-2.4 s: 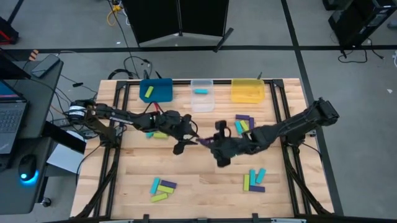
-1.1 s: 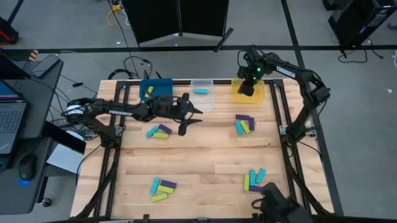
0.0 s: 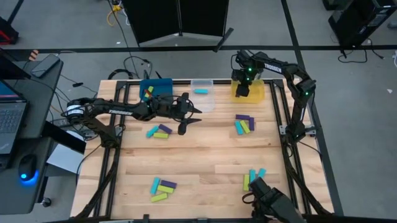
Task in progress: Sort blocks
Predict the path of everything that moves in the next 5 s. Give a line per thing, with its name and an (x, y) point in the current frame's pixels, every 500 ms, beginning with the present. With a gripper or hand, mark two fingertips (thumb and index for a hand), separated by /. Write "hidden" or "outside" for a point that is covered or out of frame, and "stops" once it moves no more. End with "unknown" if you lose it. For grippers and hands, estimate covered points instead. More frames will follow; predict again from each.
robot's right gripper: (238, 93)/(239, 90) (237, 92)/(238, 87) (238, 91)/(239, 86) (227, 96)/(227, 95) (229, 126)/(229, 125) (250, 160)/(250, 157) (261, 176)/(259, 168) (265, 179)/(260, 171) (264, 181)/(258, 174) (262, 179)/(259, 174) (263, 178)/(261, 173)

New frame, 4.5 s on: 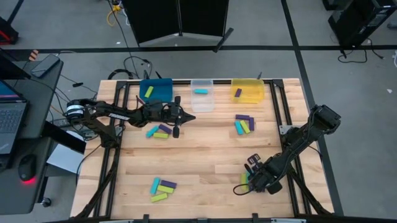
human hand: outside outside outside outside outside (229, 216)/(229, 209) (226, 214)/(224, 205) (226, 213)/(223, 203) (226, 211)/(224, 202) (226, 210)/(224, 200) outside
robot's right gripper: (262, 179)/(259, 174) (263, 178)/(261, 173) (253, 163)/(252, 158) (222, 129)/(221, 124) (213, 103)/(213, 98) (210, 95)/(210, 91) (205, 96)/(205, 93) (203, 96)/(204, 92) (203, 96)/(203, 92) (204, 95)/(205, 91) (205, 92)/(205, 87)

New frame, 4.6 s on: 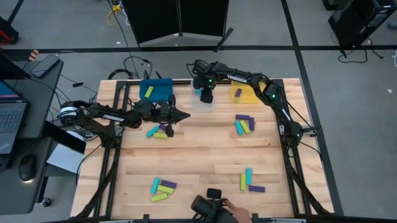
robot's left gripper: (190, 115)/(190, 115) (190, 111)/(190, 111) (188, 107)/(188, 107) (187, 104)/(187, 104) (185, 105)/(185, 105) (181, 110)/(181, 110) (171, 121)/(171, 121) (167, 127)/(167, 129) (161, 134)/(161, 139) stops
robot's right gripper: (204, 95)/(205, 90) (205, 90)/(205, 86) (196, 99)/(196, 99) (186, 108)/(186, 108) (195, 105)/(195, 105) (205, 106)/(205, 106) (204, 111)/(204, 111) (201, 115)/(201, 115) (202, 116)/(202, 116) (202, 120)/(202, 119) (202, 121)/(202, 120)

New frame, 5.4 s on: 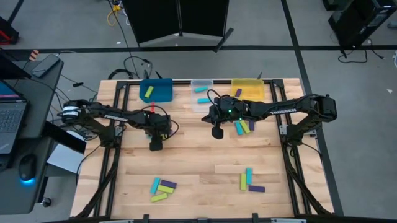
lime green block: (161, 135) (164, 135) hidden (152, 90) (152, 91) (155, 92) hidden (155, 92) stops
robot's left gripper: (161, 135)/(161, 140) (164, 133)/(165, 137) (160, 95)/(163, 97) (155, 90)/(158, 91) (151, 89)/(156, 91) (151, 87)/(157, 90) (163, 84)/(166, 86) (176, 95)/(179, 98) (181, 101)/(182, 104) stops
robot's right gripper: (202, 120)/(202, 120) (202, 122)/(202, 122) (202, 126)/(202, 126) (202, 126)/(202, 126) (202, 127)/(202, 126) (203, 127)/(203, 127) (205, 127)/(205, 126) (205, 127)/(206, 127) (224, 117)/(225, 115) (232, 116)/(233, 113) (233, 112)/(234, 110)

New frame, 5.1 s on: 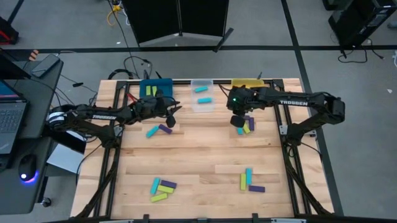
purple block: (243, 117) hidden (243, 117) (243, 117) (243, 117) (243, 116) (240, 114) (238, 113) (233, 104) (240, 90) (243, 87)
robot's right gripper: (234, 112)/(235, 109) (239, 114)/(240, 110) (244, 117)/(246, 111) (245, 120)/(246, 114) (247, 121)/(248, 115) (246, 119)/(247, 114) (246, 121)/(247, 116) (241, 117)/(242, 114) (233, 108)/(234, 105) (239, 94)/(243, 93) (246, 95)/(249, 94)

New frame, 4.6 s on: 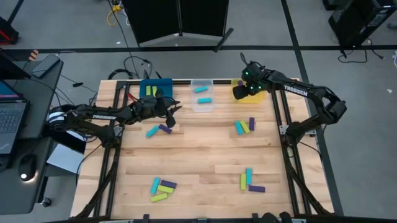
robot's left gripper: (181, 102)/(182, 106) (181, 102)/(182, 106) (181, 103)/(183, 107) (181, 103)/(183, 107) (181, 103)/(183, 107) (181, 103)/(183, 107) (181, 103)/(183, 106) (184, 109)/(185, 113) (180, 129)/(180, 131) (166, 159)/(166, 159) (151, 182)/(152, 183)
robot's right gripper: (241, 94)/(244, 93) (246, 95)/(250, 95) (247, 95)/(250, 95) (246, 95)/(250, 94) (246, 94)/(250, 93) (246, 94)/(251, 92) (245, 90)/(246, 90) (231, 111)/(232, 111) (222, 125)/(222, 124) (218, 135)/(218, 134) (218, 139)/(218, 138)

